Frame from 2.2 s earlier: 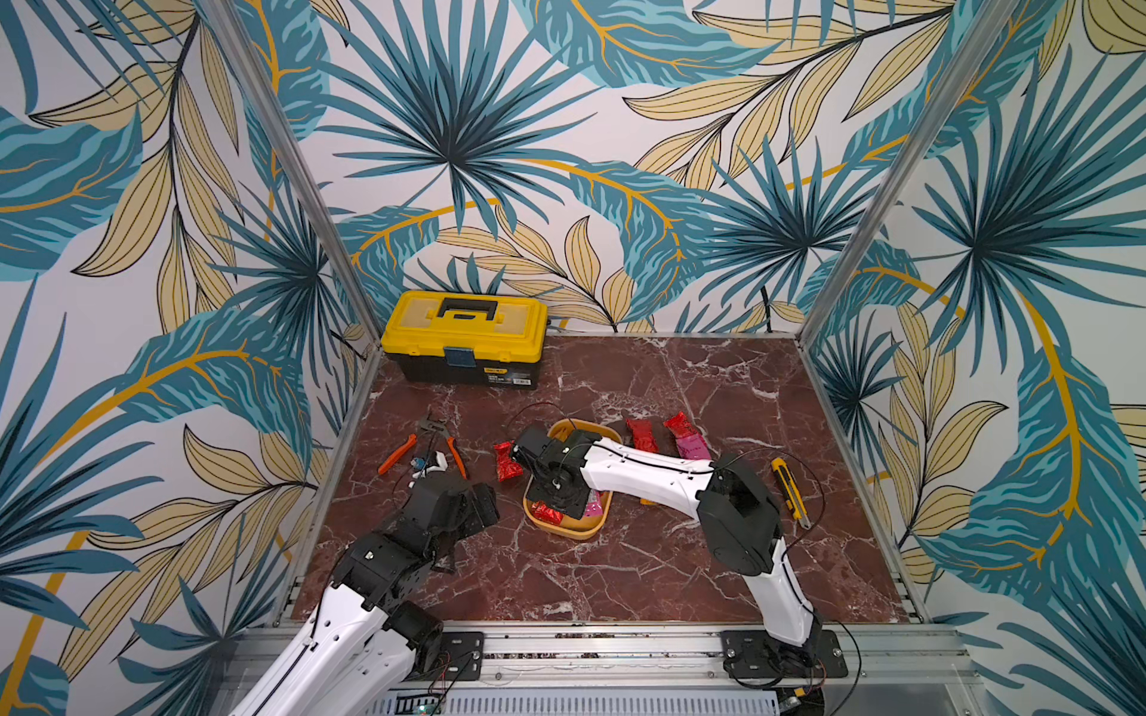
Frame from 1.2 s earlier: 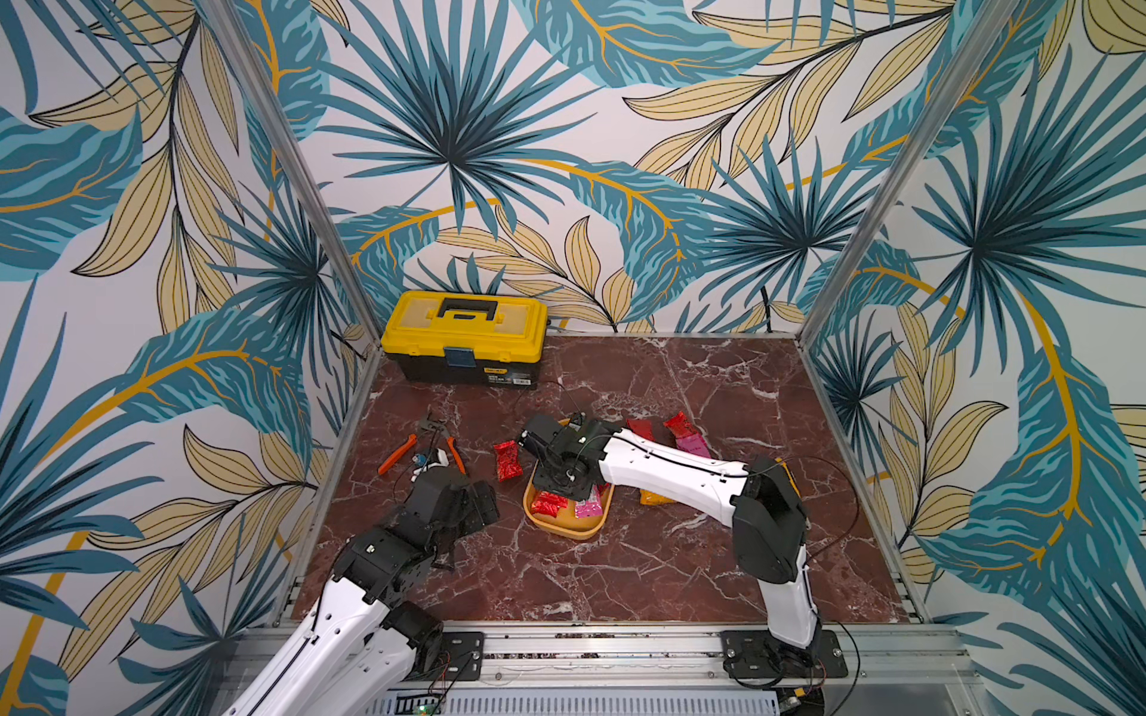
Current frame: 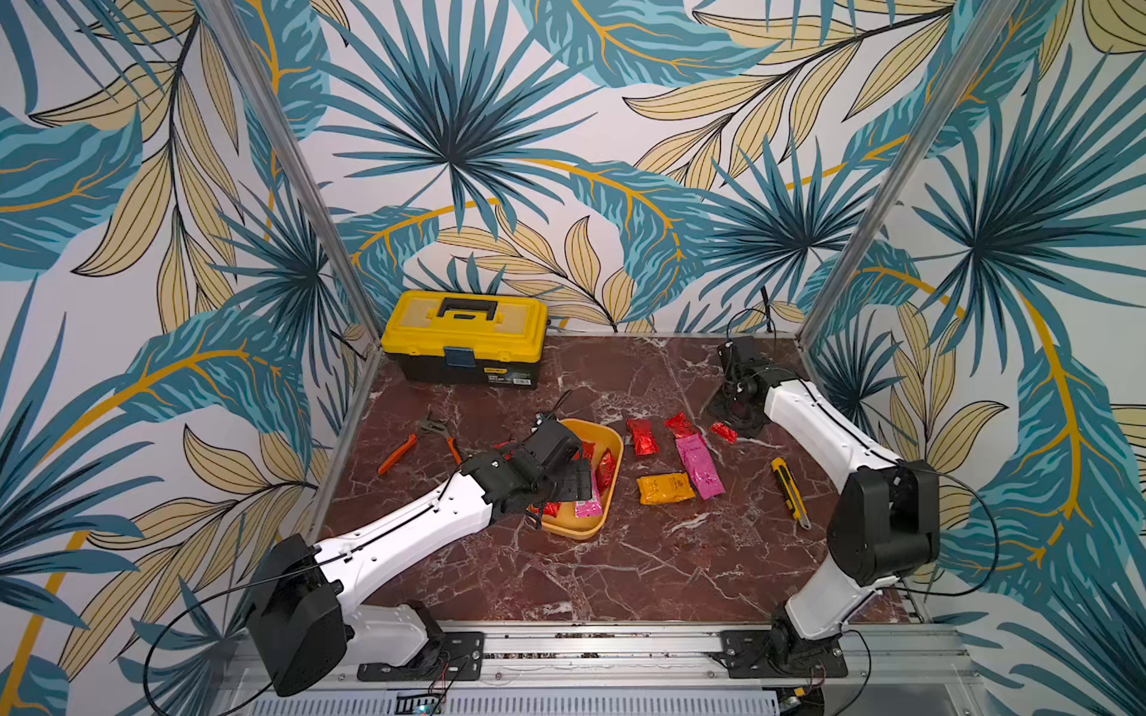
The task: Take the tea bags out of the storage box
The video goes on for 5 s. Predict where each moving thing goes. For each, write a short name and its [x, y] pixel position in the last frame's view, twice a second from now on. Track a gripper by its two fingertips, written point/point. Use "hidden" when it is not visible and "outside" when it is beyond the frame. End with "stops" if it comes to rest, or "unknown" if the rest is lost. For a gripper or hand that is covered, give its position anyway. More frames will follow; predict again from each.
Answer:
robot's left gripper: [545, 481]/[588, 478] [539, 480]/[584, 476] [538, 471]/[583, 471] [549, 465]/[587, 469] [550, 455]/[585, 462] [576, 451]/[604, 458] [569, 450]/[596, 456] [568, 458]/[595, 465] [570, 454]/[594, 461] [571, 454]/[593, 459] [575, 438]/[598, 442]
robot's right gripper: [720, 415]/[739, 427] [725, 432]/[743, 442] [717, 433]/[744, 447] [730, 414]/[753, 427] [685, 424]/[703, 431] [703, 449]/[721, 456] [697, 458]/[714, 464] [692, 459]/[708, 466] stops

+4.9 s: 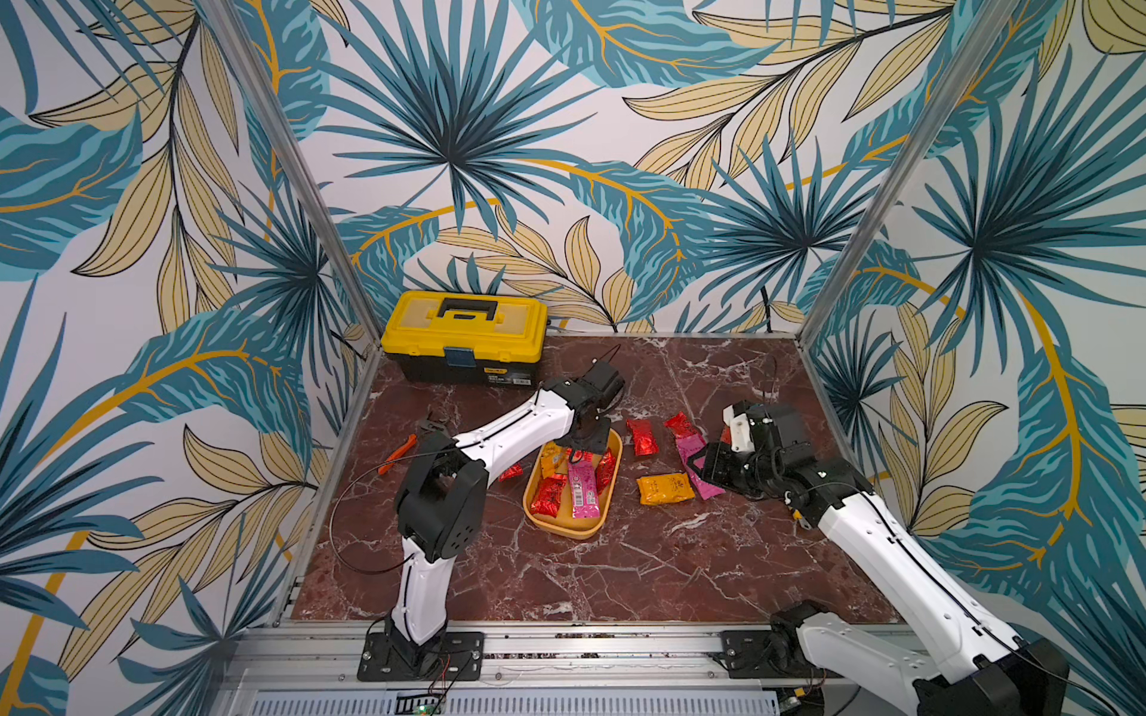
long red tea bag: [580, 449] hidden hidden [498, 532] stops
orange tea bag: [557, 451] [557, 451] [557, 451] [557, 451] [557, 451] [557, 451] [557, 451] [557, 451] [557, 451] [557, 442] [622, 420]
robot's left gripper: [576, 441]/[598, 445] [532, 448]/[559, 448] [483, 508]/[509, 500] [483, 535]/[508, 523] [476, 533]/[511, 516] [474, 511]/[511, 494] [473, 511]/[511, 495] [471, 509]/[509, 493] [470, 508]/[509, 492] [472, 506]/[511, 490] [501, 483]/[540, 472]
robot's right gripper: [688, 462]/[704, 468] [677, 459]/[693, 465] [639, 448]/[655, 452] [589, 444]/[605, 447] [568, 440]/[583, 443] [562, 436]/[577, 439] [560, 438]/[572, 441] [560, 444]/[570, 447] [564, 445]/[565, 445] [566, 432]/[568, 433] [618, 408]/[619, 408]

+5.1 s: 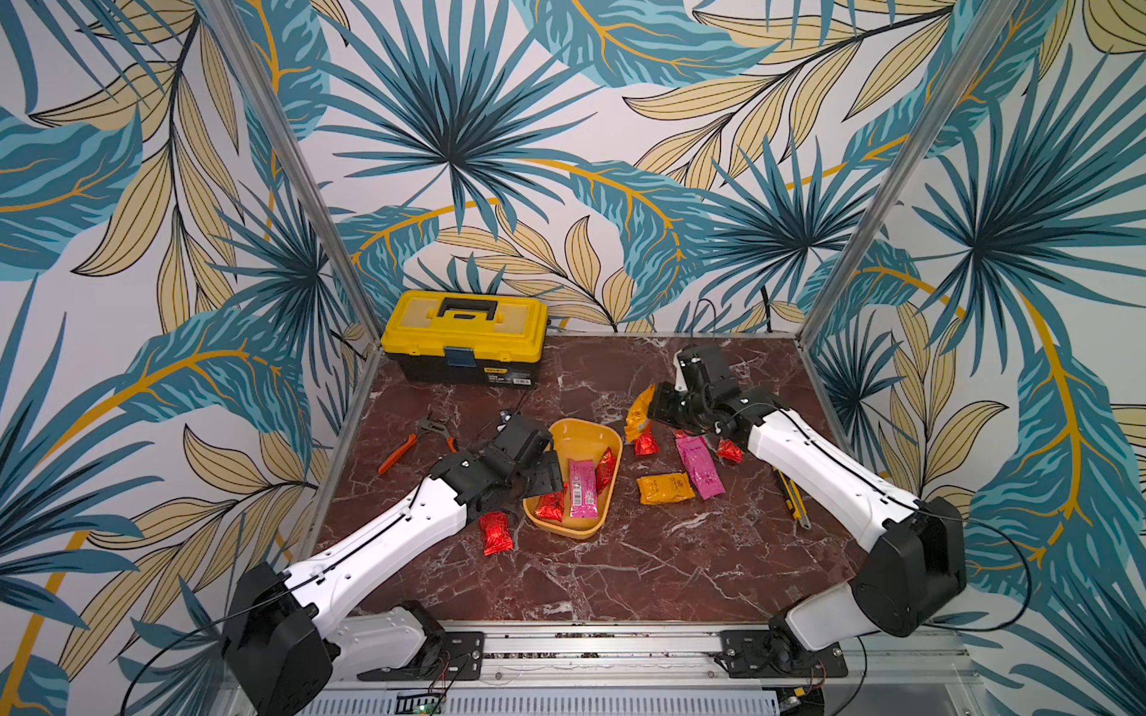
orange tea bag: [639, 413] [717, 426] [723, 410] [717, 411] [708, 413] stops
robot's left gripper: [519, 479]/[558, 471] [552, 478]/[591, 473] [551, 478]/[590, 474] [550, 480]/[589, 477] [562, 478]/[594, 477] [584, 471]/[610, 470] [586, 472]/[608, 471] [589, 474]/[608, 473] [596, 472]/[610, 471] stops
robot's right gripper: [651, 406]/[652, 407] [726, 407]/[727, 407] [725, 388]/[726, 388] [715, 396]/[725, 395] [718, 396]/[732, 396] [697, 424]/[707, 426] [677, 463]/[687, 464] stops

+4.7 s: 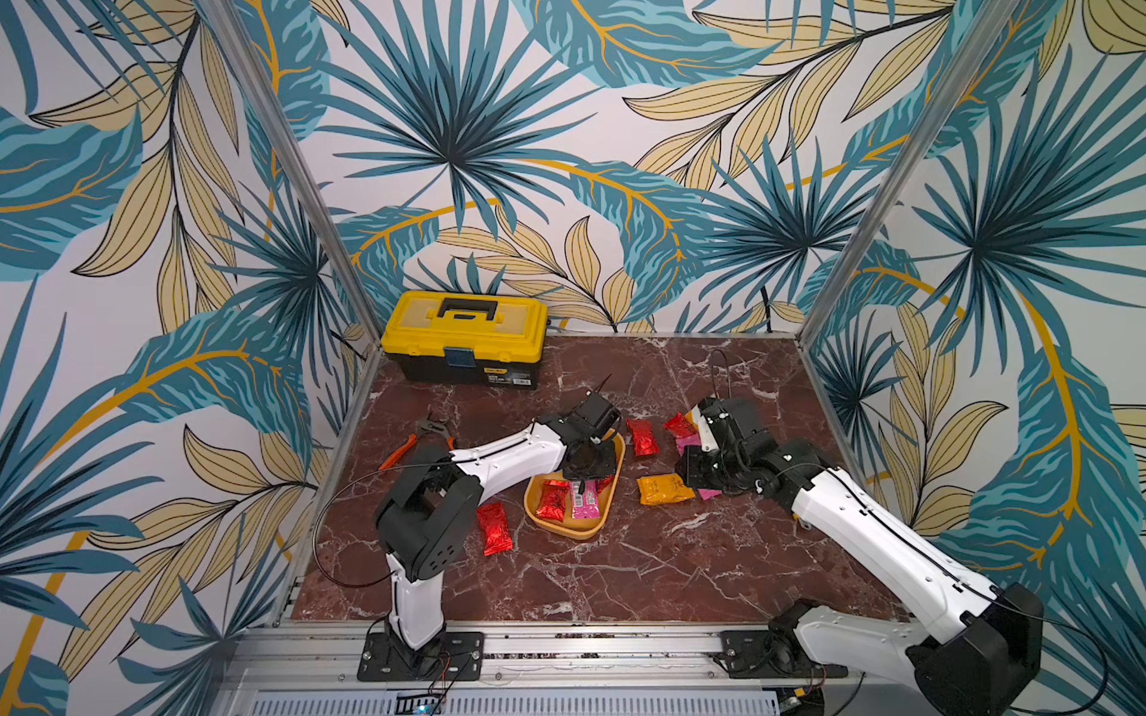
red tea bag: [603, 473] hidden hidden hidden hidden [485, 462] stops
robot's left gripper: [603, 471]/[604, 471] [595, 460]/[597, 460] [533, 426]/[534, 426] [485, 438]/[486, 437] [475, 458]/[491, 453] [459, 458]/[495, 442] [459, 464]/[496, 445] [456, 464]/[493, 445] [458, 468]/[495, 449] [460, 470]/[497, 451] [480, 488]/[515, 471]
robot's right gripper: [676, 468]/[686, 469] [674, 466]/[684, 467] [665, 454]/[675, 455] [634, 457]/[644, 457] [591, 473]/[602, 472] [572, 476]/[598, 473] [569, 485]/[598, 481] [568, 488]/[597, 485] [569, 491]/[596, 489] [570, 491]/[594, 489] [569, 471]/[593, 470]

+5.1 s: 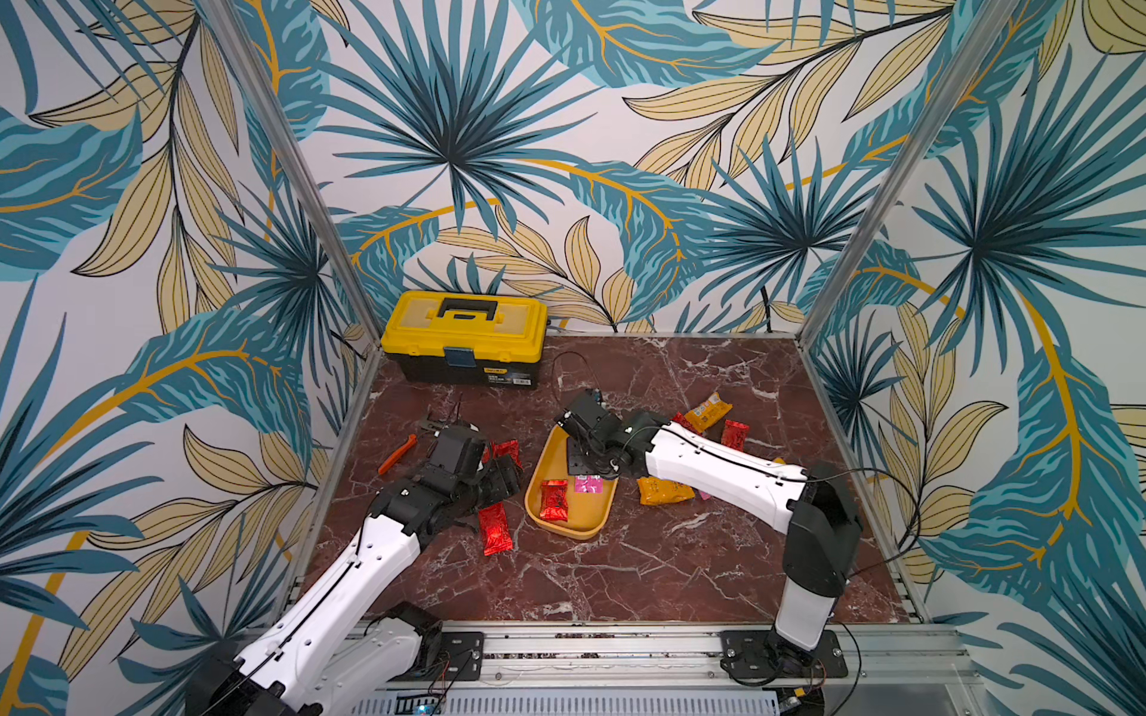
pink tea bag: [587, 469] [677, 449] [675, 406] [667, 397] stops
robot's left gripper: [488, 488]/[522, 473] [521, 496]/[556, 487] [529, 485]/[567, 485] [531, 486]/[568, 491] [544, 492]/[578, 499] [547, 498]/[572, 501] [541, 498]/[571, 499] [541, 502]/[569, 504] [550, 502]/[575, 503] [555, 500]/[576, 502] [562, 476]/[584, 476]
robot's right gripper: [572, 458]/[596, 457] [663, 428]/[687, 432] [662, 390]/[683, 393] [654, 385]/[677, 387] [656, 382]/[685, 385] [665, 399]/[693, 403] [672, 410]/[700, 414] [671, 411]/[698, 415] [668, 429]/[693, 434] [672, 451]/[696, 456] [673, 451]/[697, 456]

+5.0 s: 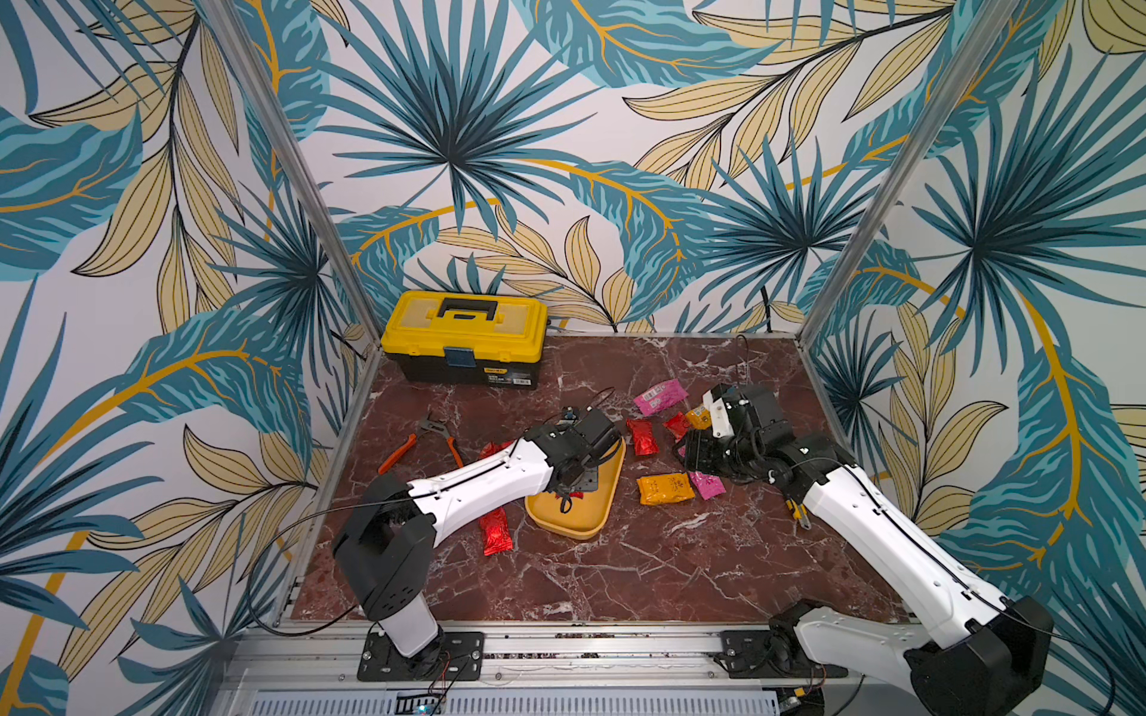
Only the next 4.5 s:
red tea bag: [569, 485] [532, 444] stops
robot's left gripper: [562, 476]/[584, 476] [516, 438]/[539, 436] [511, 435]/[532, 434] [499, 422]/[544, 420] [446, 389]/[500, 381] [424, 437]/[474, 431] [409, 444]/[456, 433] [406, 438]/[453, 428] [394, 440]/[440, 428] [423, 434]/[466, 431]
robot's right gripper: [673, 451]/[697, 456] [673, 451]/[697, 456] [674, 449]/[698, 454] [680, 448]/[710, 453] [731, 396]/[776, 399] [721, 409]/[773, 413] [719, 428]/[766, 433] [726, 425]/[773, 431] stops

